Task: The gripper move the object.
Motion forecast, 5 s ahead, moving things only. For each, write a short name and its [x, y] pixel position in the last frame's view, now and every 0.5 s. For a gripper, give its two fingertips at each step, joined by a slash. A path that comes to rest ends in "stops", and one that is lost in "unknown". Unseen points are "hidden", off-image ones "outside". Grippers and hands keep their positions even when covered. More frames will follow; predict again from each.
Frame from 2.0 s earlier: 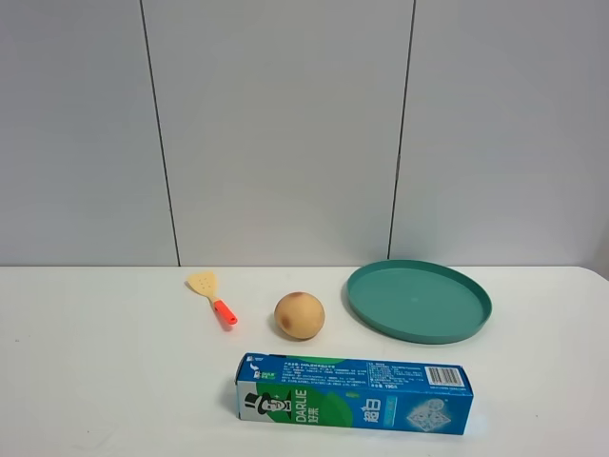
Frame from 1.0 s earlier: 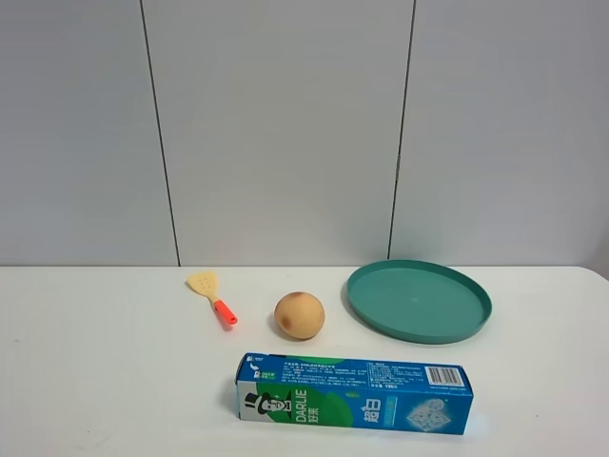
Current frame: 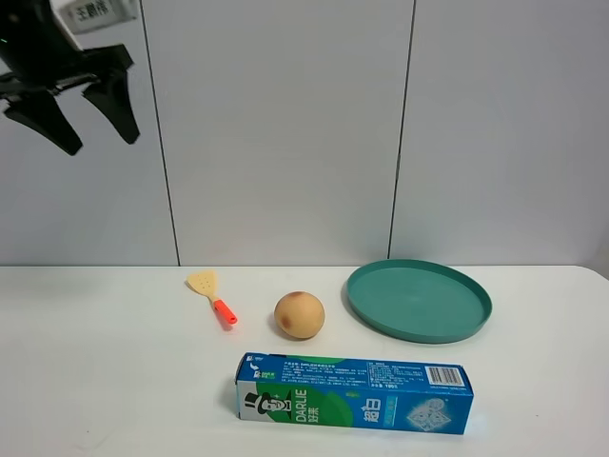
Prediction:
yellow toy spatula with orange handle: [211, 296] [211, 296] [211, 296] [211, 296] [211, 296] [211, 296] [212, 297] [228, 267] [260, 196] [294, 127] [379, 86]
black robot gripper: [75, 152]/[132, 142] [187, 210]/[238, 193] [191, 260]/[244, 248] [197, 286]/[248, 273] [193, 308]/[244, 297] [185, 313]/[237, 307] [191, 315]/[232, 311] [214, 282]/[237, 283] [243, 210]/[260, 215] [274, 140]/[285, 149] [365, 107]/[375, 113]

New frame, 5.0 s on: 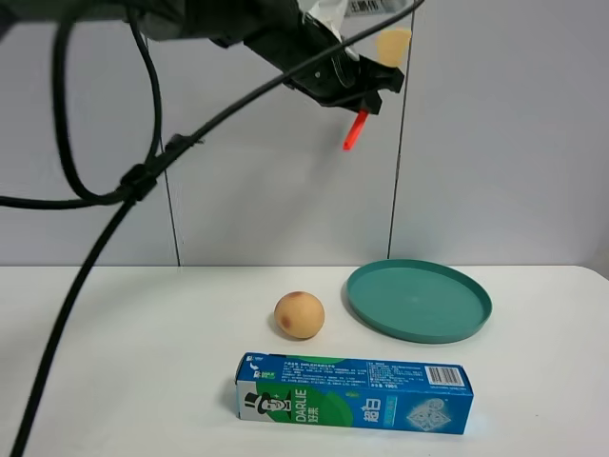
yellow toy spatula with orange handle: [379, 86] [405, 198] [408, 239] [406, 289] stops
black robot gripper: [365, 107]/[375, 113] [395, 217]/[404, 222] [397, 252]/[406, 258] [396, 252]/[415, 259] [366, 198]/[393, 212] [264, 111]/[306, 132] outside outside outside outside outside

